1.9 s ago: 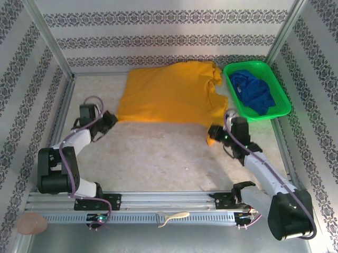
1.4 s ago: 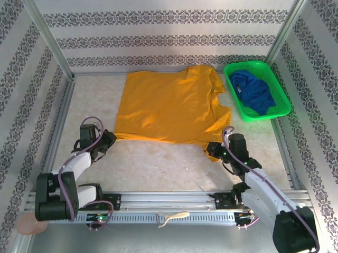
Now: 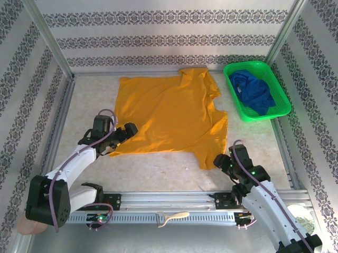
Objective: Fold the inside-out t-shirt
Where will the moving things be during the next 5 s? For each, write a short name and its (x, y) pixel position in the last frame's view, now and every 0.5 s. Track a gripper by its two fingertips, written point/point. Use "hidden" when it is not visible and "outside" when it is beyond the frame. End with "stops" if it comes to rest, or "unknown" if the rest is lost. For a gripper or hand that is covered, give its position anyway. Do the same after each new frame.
orange t-shirt: (168, 115) (168, 115) (169, 118) (169, 121) (167, 123) (166, 126) stops
robot's left gripper: (123, 138)/(136, 130) (123, 143)/(136, 134) (120, 147)/(133, 138) (112, 144)/(125, 134) (128, 122)/(141, 113) (126, 136)/(138, 128) (107, 106)/(120, 96) (110, 91)/(118, 86) (109, 90)/(118, 85) (115, 89)/(115, 89) (104, 87)/(111, 82)
robot's right gripper: (217, 161)/(226, 167) (218, 163)/(218, 163) (224, 155)/(224, 155) (227, 152)/(233, 157) (198, 134)/(204, 137) (203, 149)/(207, 153) (201, 129)/(208, 133) (197, 125)/(203, 129) (200, 127)/(205, 131) (202, 127)/(206, 132) (202, 124)/(208, 130)

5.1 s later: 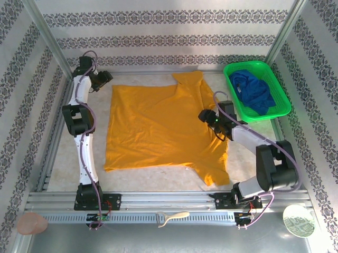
orange t-shirt: (165, 128) (165, 128) (165, 128) (165, 128) (165, 128) (166, 127) (166, 126) (166, 126) (166, 126) (166, 124) (166, 121)
robot's left gripper: (102, 86)/(110, 80) (99, 96)/(110, 88) (108, 147)/(118, 140) (103, 164)/(110, 156) (101, 170)/(107, 163) (103, 170)/(106, 166) (103, 157)/(103, 157) (103, 157)/(103, 157) (103, 157)/(103, 157) (101, 150)/(101, 150) (100, 148)/(100, 148)
robot's right gripper: (201, 116)/(210, 123) (208, 110)/(221, 119) (202, 149)/(211, 152) (200, 157)/(211, 158) (201, 156)/(212, 156) (201, 156)/(213, 156) (201, 161)/(212, 160) (201, 176)/(211, 174) (203, 183)/(211, 181) (206, 170)/(206, 170) (214, 150)/(215, 150)

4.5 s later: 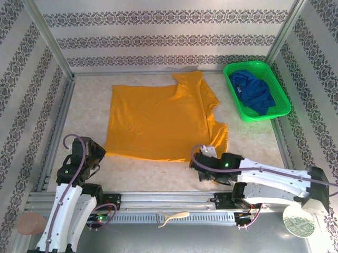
orange t-shirt: (166, 124) (166, 121) (166, 117) (166, 114) stops
robot's left gripper: (101, 150)/(101, 150) (100, 148)/(100, 148) (102, 130)/(102, 130) (108, 123)/(108, 123) (104, 118)/(115, 111) (109, 116)/(124, 107) (117, 134)/(132, 125) (117, 137)/(131, 128) stops
robot's right gripper: (206, 170)/(206, 170) (214, 150)/(215, 150) (210, 135)/(211, 135) (206, 125)/(207, 125) (208, 114)/(217, 113) (201, 138)/(210, 135) (194, 135)/(202, 132) (209, 123)/(209, 123) (222, 115)/(223, 115) (217, 115)/(226, 116) (203, 121)/(211, 121)

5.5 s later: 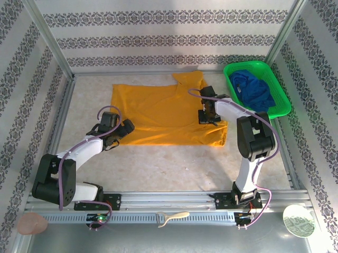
robot's left gripper: (116, 136)/(130, 126) (116, 136)/(130, 126) (118, 134)/(132, 125) (118, 135)/(132, 126) (114, 139)/(128, 129) (108, 134)/(122, 124) (112, 132)/(127, 122) (105, 129)/(120, 119) (107, 124)/(115, 120) (108, 125)/(115, 122) (112, 125)/(112, 125)
robot's right gripper: (206, 122)/(206, 122) (200, 107)/(200, 107) (206, 114)/(215, 115) (215, 135)/(223, 139) (222, 143)/(223, 143) (221, 134)/(227, 137) (197, 123)/(204, 124) (198, 122)/(198, 122) (197, 120)/(197, 120) stops

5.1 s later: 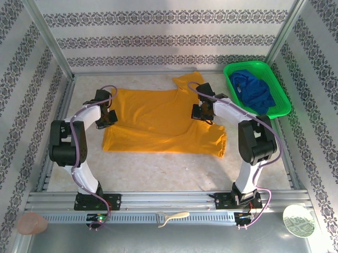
orange t-shirt: (165, 119) (163, 116) (162, 115) (162, 115) (162, 119) (163, 124) (163, 124) (163, 126) (163, 128) stops
robot's left gripper: (110, 124)/(110, 124) (105, 119)/(105, 119) (104, 125)/(104, 125) (95, 119)/(111, 110) (110, 135)/(123, 124) (107, 148)/(118, 135) (109, 145)/(120, 131) (110, 149)/(120, 135) (107, 138)/(119, 125) (112, 142)/(124, 129) (113, 144)/(125, 132)
robot's right gripper: (197, 117)/(197, 117) (195, 111)/(195, 111) (192, 112)/(192, 113) (193, 113)/(201, 115) (201, 140)/(209, 144) (211, 143)/(218, 149) (214, 152)/(222, 159) (218, 159)/(218, 159) (227, 136)/(234, 145) (220, 141)/(226, 148) (226, 148)/(227, 148)

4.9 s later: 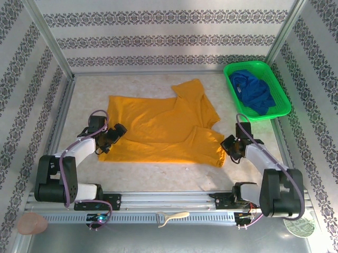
orange t-shirt: (164, 129) (167, 134) (167, 134) (166, 135) stops
robot's left gripper: (113, 145)/(125, 132) (113, 144)/(125, 132) (114, 114)/(127, 104) (117, 139)/(130, 128) (107, 119)/(121, 108) (105, 109)/(119, 101) (105, 105)/(120, 97) (107, 105)/(120, 96) (106, 105)/(118, 99) (111, 103)/(118, 100) (115, 100)/(115, 100)
robot's right gripper: (225, 148)/(225, 148) (228, 159)/(228, 161) (220, 119)/(225, 125) (205, 115)/(211, 120) (204, 93)/(211, 96) (199, 81)/(207, 83) (197, 85)/(206, 87) (198, 87)/(198, 87) (201, 80)/(201, 80) (201, 77)/(201, 77) (201, 77)/(201, 77)

